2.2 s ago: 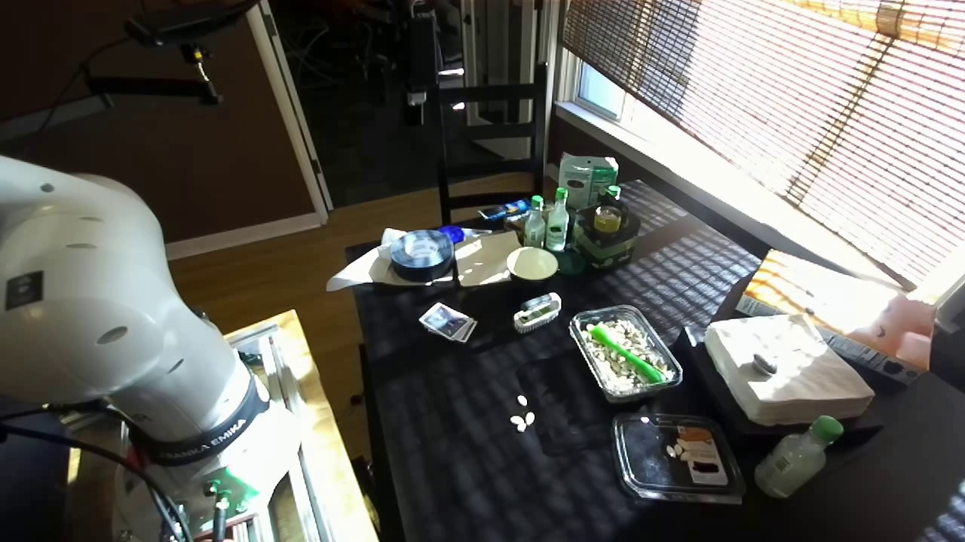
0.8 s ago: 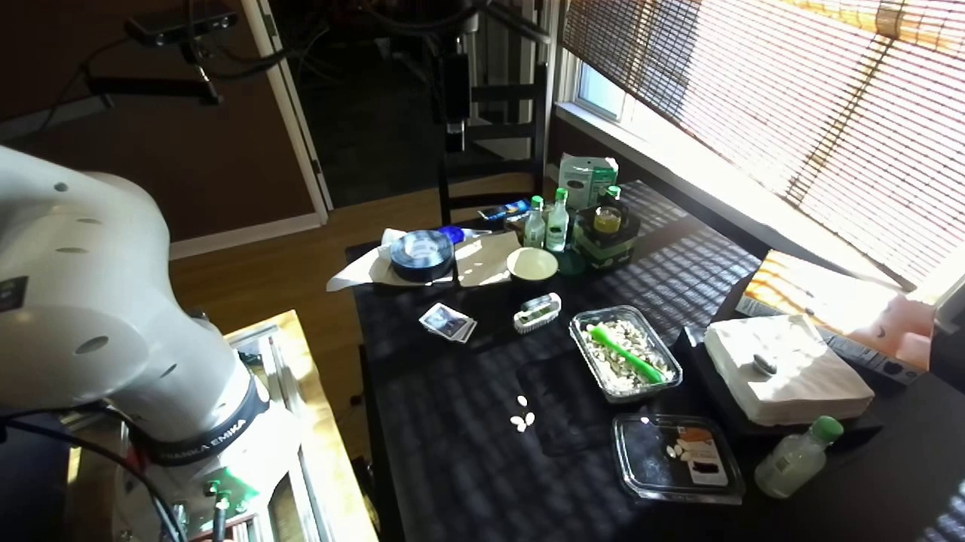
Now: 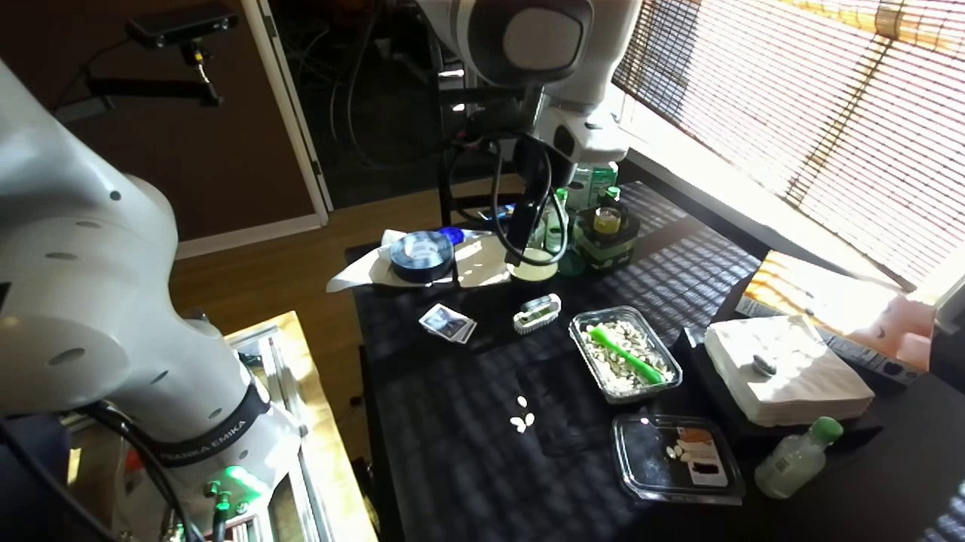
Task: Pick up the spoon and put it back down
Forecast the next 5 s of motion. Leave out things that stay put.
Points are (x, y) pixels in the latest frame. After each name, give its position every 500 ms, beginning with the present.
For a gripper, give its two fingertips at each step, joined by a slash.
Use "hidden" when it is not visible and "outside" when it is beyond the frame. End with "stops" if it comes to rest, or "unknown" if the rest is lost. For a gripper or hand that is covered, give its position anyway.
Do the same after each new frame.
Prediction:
gripper: (515, 262)/(530, 232) (525, 259)/(545, 228) (578, 300)/(611, 275) (610, 339)/(655, 325) (621, 340)/(673, 334) (631, 342)/(675, 320) (620, 343)/(655, 319) (616, 358)/(643, 341) (630, 367)/(637, 362) (624, 372)/(644, 357) (632, 369)/(646, 360)

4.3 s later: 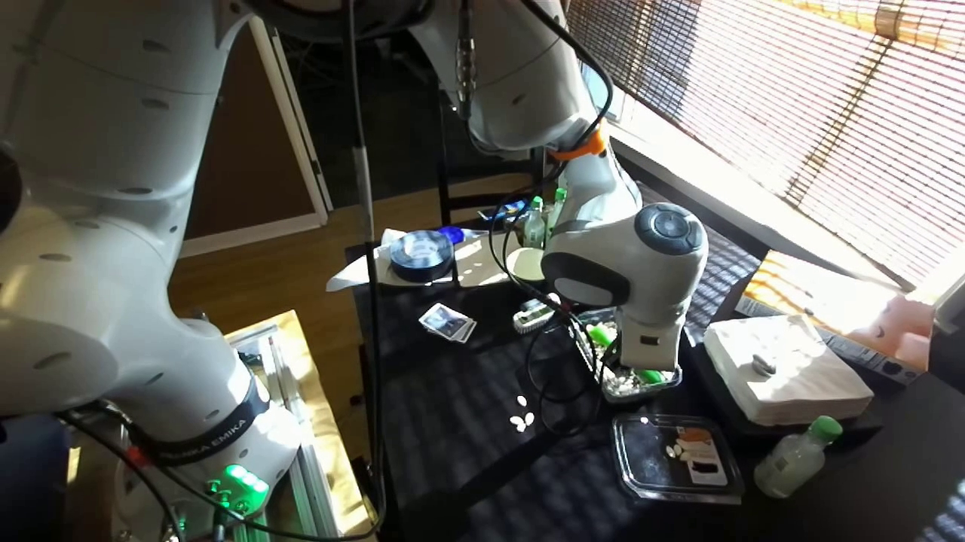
green spoon: (624, 354) (629, 353) (633, 352) (638, 351) (640, 353) (643, 355) (643, 357) (629, 358) (625, 355) (628, 348) (634, 354)
gripper: (625, 373)/(641, 360) (632, 368)/(645, 359) (637, 370)/(650, 360) (652, 367)/(656, 365) (649, 368)/(653, 365) (651, 368)/(656, 366) (655, 378)/(659, 375) (632, 390)/(636, 388) (636, 369)/(640, 368) (638, 360)/(641, 360) (648, 374)/(651, 374)

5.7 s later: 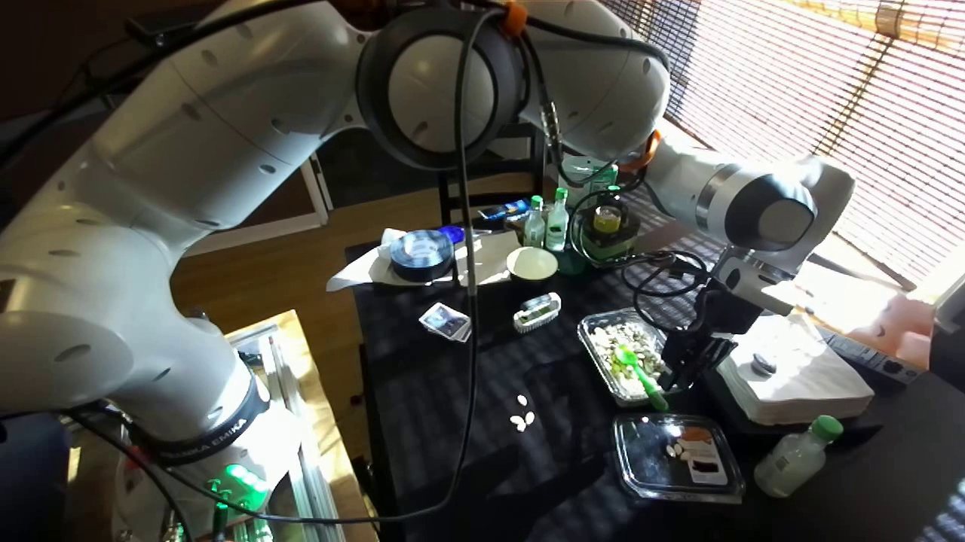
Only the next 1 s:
gripper: (665, 389)/(681, 389) (679, 375)/(718, 375) (670, 367)/(723, 375)

